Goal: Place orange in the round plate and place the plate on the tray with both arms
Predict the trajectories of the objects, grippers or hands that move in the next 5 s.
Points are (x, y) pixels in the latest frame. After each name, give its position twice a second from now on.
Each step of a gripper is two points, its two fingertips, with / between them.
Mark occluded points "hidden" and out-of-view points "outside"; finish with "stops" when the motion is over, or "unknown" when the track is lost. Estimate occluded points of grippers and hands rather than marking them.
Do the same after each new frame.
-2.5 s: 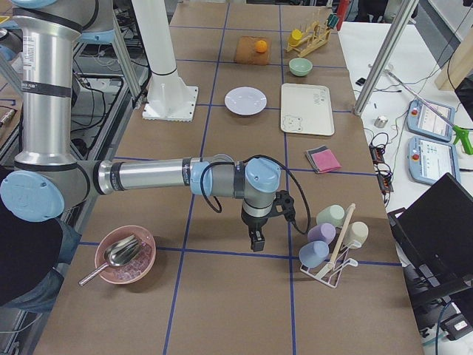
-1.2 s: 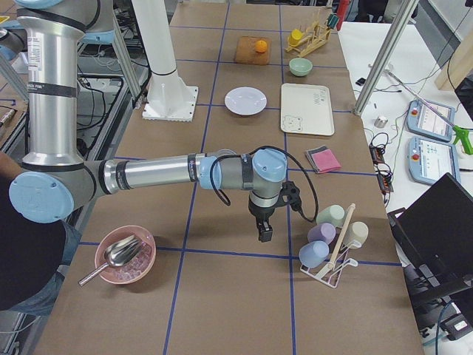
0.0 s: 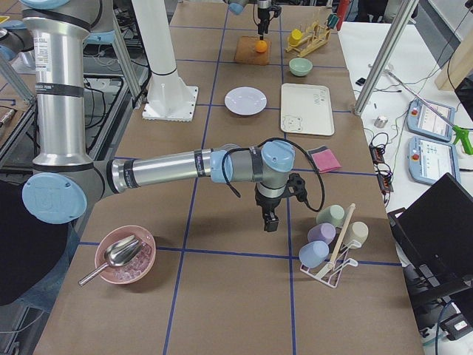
orange: (261, 46) (261, 46) (262, 46) (265, 46) (266, 51) (263, 65) (256, 78) (250, 91) (245, 100) stops
robot's left gripper: (265, 35)/(261, 41) (264, 43)/(260, 50) (263, 46)/(258, 54) (263, 47)/(260, 53) (270, 50)/(268, 56) (262, 69)/(260, 76) (253, 91)/(253, 99) (248, 98)/(247, 106) (248, 95)/(246, 106) (256, 76)/(253, 85) (272, 35)/(266, 45)
robot's right gripper: (259, 206)/(267, 229) (259, 206)/(266, 230) (259, 207)/(266, 230) (259, 206)/(266, 229) (260, 203)/(268, 226) (263, 200)/(273, 222) (263, 199)/(273, 221) (262, 199)/(272, 220) (262, 198)/(272, 220) (263, 190)/(272, 212) (271, 161)/(275, 182)

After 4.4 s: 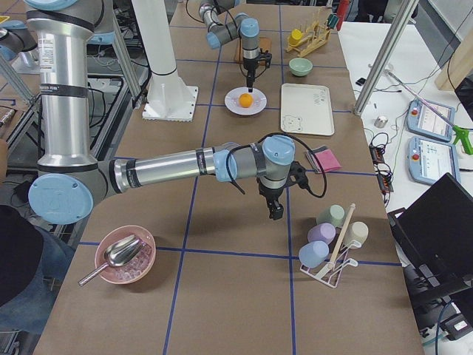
orange: (245, 100) (245, 100) (245, 100) (245, 100) (245, 100) (245, 100) (245, 100) (245, 100) (247, 99) (254, 98) (261, 96)
robot's left gripper: (253, 82)/(251, 92) (269, 42)/(264, 52) (279, 13)/(272, 22) outside/(272, 0) outside outside stops
robot's right gripper: (263, 193)/(272, 215) (270, 168)/(275, 189) (273, 128)/(272, 148) (261, 97)/(257, 116) (246, 86)/(240, 104) (237, 92)/(229, 108) (238, 99)/(230, 114) (246, 103)/(239, 116) (248, 106)/(242, 117) (248, 106)/(246, 109) (255, 104)/(255, 105)

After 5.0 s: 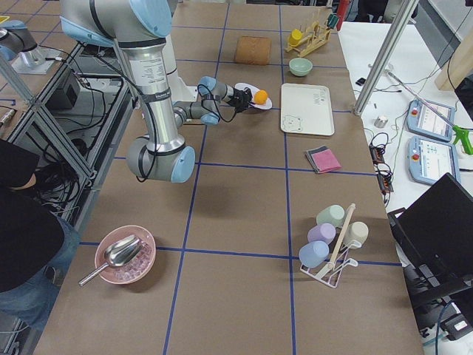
orange: (260, 97) (268, 89) (284, 88) (302, 88) (305, 93) (307, 98) (307, 101) (307, 101) hidden (307, 101) (307, 101)
round white plate: (253, 96) (261, 91) (277, 90) (295, 89) (298, 95) (301, 101) stops
robot's right gripper: (255, 104)/(254, 106) (261, 99)/(260, 100) (269, 93)/(269, 94) (292, 98)/(292, 99) (304, 106)/(304, 107) (297, 104)/(294, 111) (290, 101)/(285, 117) (294, 107)/(293, 122) (300, 133)/(305, 150) (293, 175)/(303, 194) (278, 211)/(292, 233)

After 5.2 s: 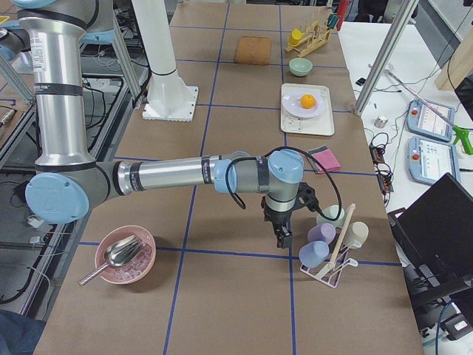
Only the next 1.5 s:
robot's right gripper: (268, 221)/(280, 245) (258, 224)/(267, 250) stops

